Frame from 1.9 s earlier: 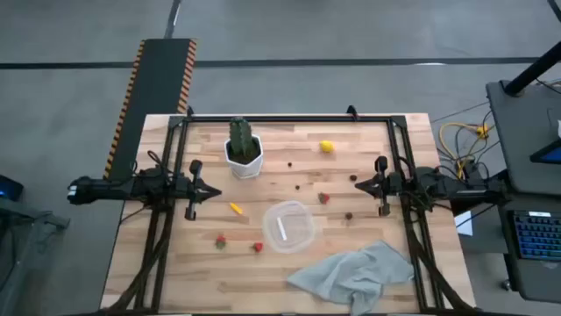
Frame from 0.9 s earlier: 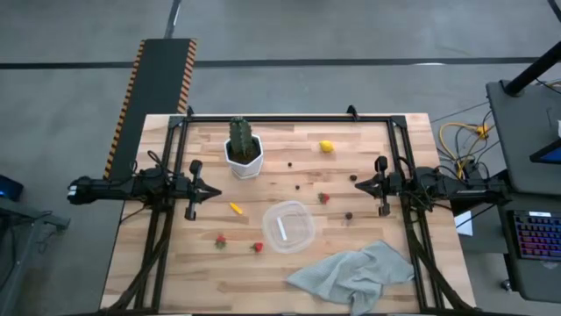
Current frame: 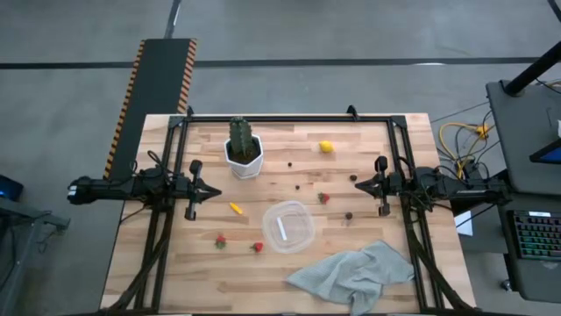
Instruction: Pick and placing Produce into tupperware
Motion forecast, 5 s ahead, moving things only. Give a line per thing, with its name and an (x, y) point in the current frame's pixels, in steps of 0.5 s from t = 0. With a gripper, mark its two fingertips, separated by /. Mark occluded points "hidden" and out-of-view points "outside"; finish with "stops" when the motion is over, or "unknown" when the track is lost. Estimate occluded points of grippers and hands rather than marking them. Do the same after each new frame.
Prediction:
robot's left gripper: (222, 194)/(222, 194) (222, 194)/(222, 194) (222, 193)/(222, 193) (221, 192)/(221, 192) (221, 192)/(221, 192) (222, 191)/(222, 191) (221, 174)/(221, 178) (227, 163)/(229, 171) stops
robot's right gripper: (355, 185)/(355, 185) (355, 185)/(355, 185) (355, 185)/(355, 185) (356, 184)/(356, 183) (356, 183)/(356, 183) (351, 178)/(351, 178) (354, 174)/(355, 165) (348, 153)/(353, 141) (333, 148)/(338, 137) (326, 148)/(330, 138) (322, 154)/(325, 144)

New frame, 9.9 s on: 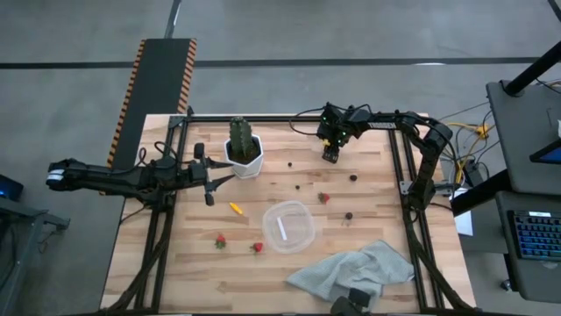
yellow lemon: (328, 143) (328, 140) (318, 168) (304, 191) (293, 208) (291, 216) (292, 217) (294, 213) stops
robot's right gripper: (326, 152)/(329, 145) (323, 151)/(326, 144) (315, 170)/(316, 160) (301, 201)/(302, 190) (290, 217)/(290, 206) (292, 223)/(291, 212) (292, 224)/(291, 213) (292, 224)/(291, 210) (309, 192)/(309, 179) (344, 176)/(347, 163) (350, 176)/(356, 163)

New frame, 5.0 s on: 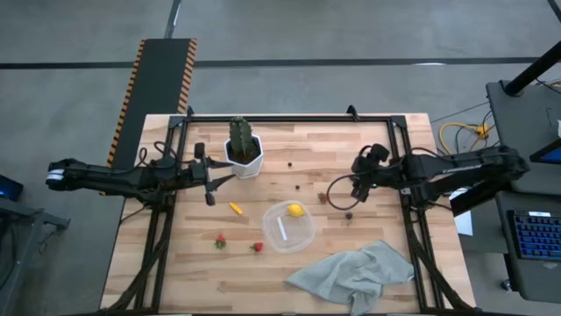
robot's right gripper: (350, 176)/(356, 163) (348, 182)/(354, 168) (348, 178)/(354, 164) (362, 180)/(367, 168) (358, 186)/(363, 173) (356, 184)/(363, 172) (351, 183)/(358, 172) (350, 182)/(357, 172) (350, 185)/(357, 174) stops

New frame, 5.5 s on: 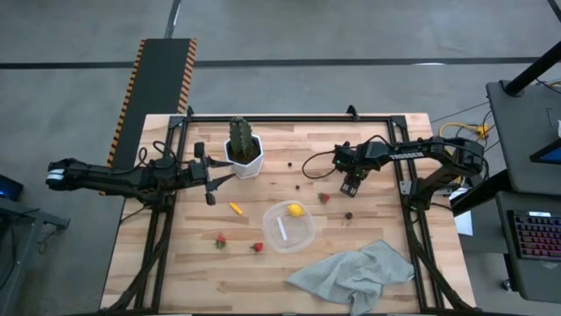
robot's right gripper: (350, 181)/(352, 176) (350, 181)/(352, 177) (349, 182)/(351, 179) (337, 181)/(338, 178) (310, 202)/(310, 197) (299, 220)/(299, 216) (300, 223)/(300, 219) (300, 224)/(300, 217) (299, 194)/(300, 188) (319, 196)/(320, 185) (321, 201)/(322, 190)

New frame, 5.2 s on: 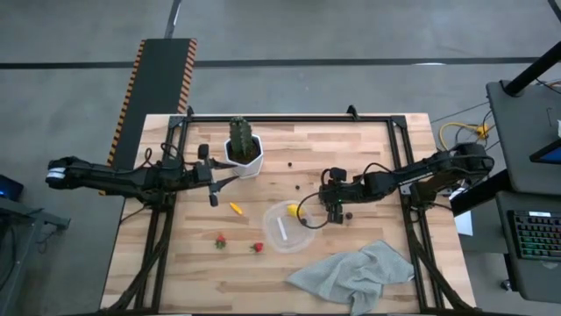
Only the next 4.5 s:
robot's right gripper: (320, 203)/(321, 192) (320, 203)/(321, 194) (320, 203)/(321, 194) (320, 201)/(321, 196) (321, 198)/(321, 197) (319, 196)/(319, 196) (311, 195)/(311, 194) (293, 212)/(293, 212) (289, 222)/(289, 222) (291, 222)/(291, 222)

